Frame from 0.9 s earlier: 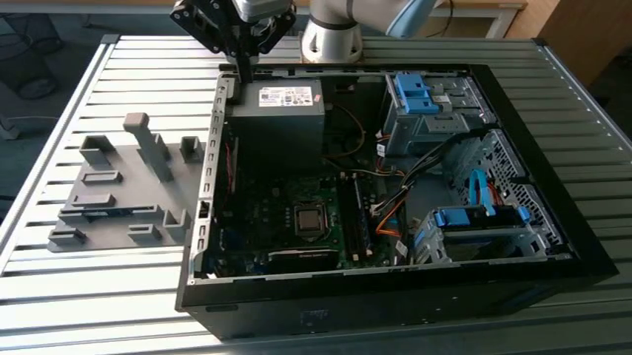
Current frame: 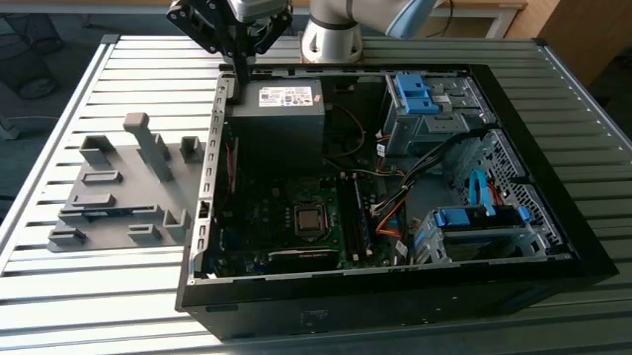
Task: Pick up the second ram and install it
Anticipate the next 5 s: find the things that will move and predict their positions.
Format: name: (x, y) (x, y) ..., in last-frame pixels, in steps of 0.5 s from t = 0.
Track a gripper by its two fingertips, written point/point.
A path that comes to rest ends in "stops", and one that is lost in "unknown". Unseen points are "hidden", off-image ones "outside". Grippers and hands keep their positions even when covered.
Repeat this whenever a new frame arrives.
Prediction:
gripper: (247, 82)/(247, 82) (246, 82)/(246, 82) (245, 82)/(244, 82) (242, 82)/(241, 82) (239, 82)/(239, 82) (237, 82)/(237, 82) (235, 82)/(235, 82) (233, 82)/(233, 82) (231, 82)/(230, 82) stops

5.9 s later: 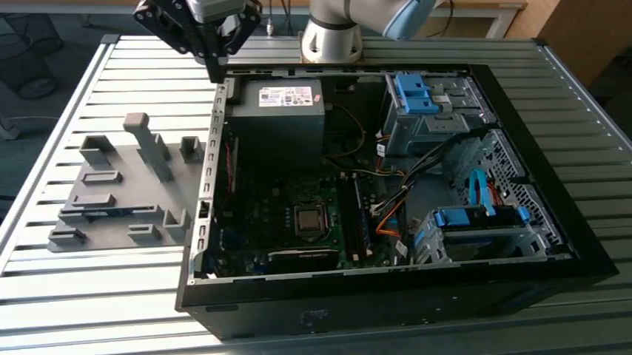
gripper: (222, 82)/(221, 82) (219, 82)/(218, 82) (216, 82)/(216, 82) (214, 82)/(213, 82) (212, 82)/(211, 82) (210, 82)/(209, 82) (208, 83)/(207, 83) (206, 83)/(205, 83) (204, 83)/(203, 83) (201, 83)/(201, 83) (199, 83)/(198, 83)

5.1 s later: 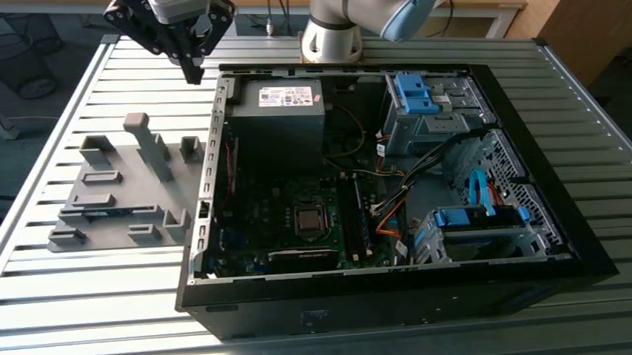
gripper: (199, 83)/(198, 83) (196, 83)/(196, 83) (195, 83)/(194, 83) (193, 83)/(192, 83) (191, 83)/(191, 83) (190, 83)/(189, 83) (189, 83)/(189, 83) (188, 83)/(187, 83) (187, 83)/(187, 83) (185, 83)/(184, 83) (181, 83)/(181, 83)

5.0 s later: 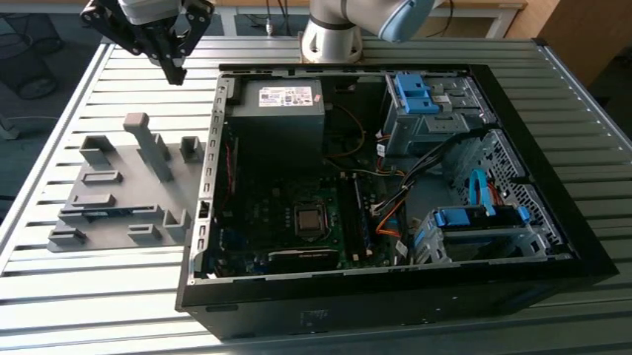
gripper: (181, 83)/(181, 83) (179, 83)/(178, 83) (177, 83)/(176, 83) (175, 84)/(175, 83) (174, 84)/(174, 84) (173, 84)/(172, 84) (172, 84)/(171, 84) stops

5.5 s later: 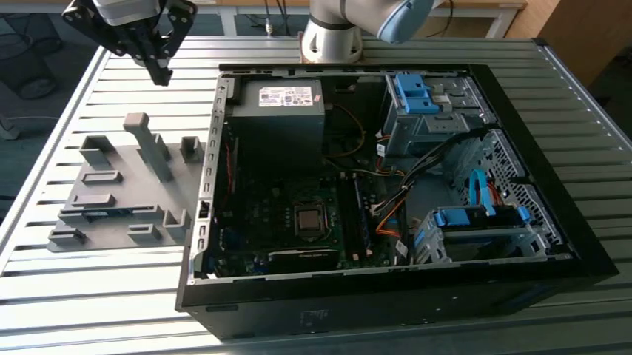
gripper: (167, 84)/(166, 84) (166, 84)/(165, 84) (164, 84)/(164, 84) (163, 84)/(163, 84) (162, 84)/(162, 84) (161, 84)/(161, 84) (160, 84)/(159, 84) (158, 84)/(157, 84) (157, 87)/(157, 87) stops

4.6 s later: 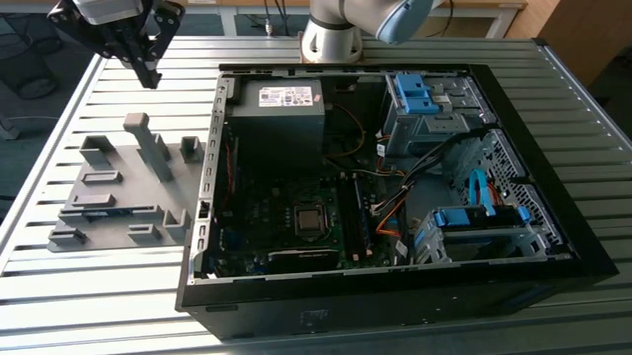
gripper: (156, 87)/(155, 87) (152, 87)/(152, 87) (149, 87)/(148, 87) (147, 87)/(147, 87) (145, 88)/(145, 88) (142, 89)/(141, 89) (140, 90)/(140, 90) (140, 91)/(139, 91) (137, 91)/(136, 91) (132, 91)/(132, 91) (129, 93)/(128, 93)

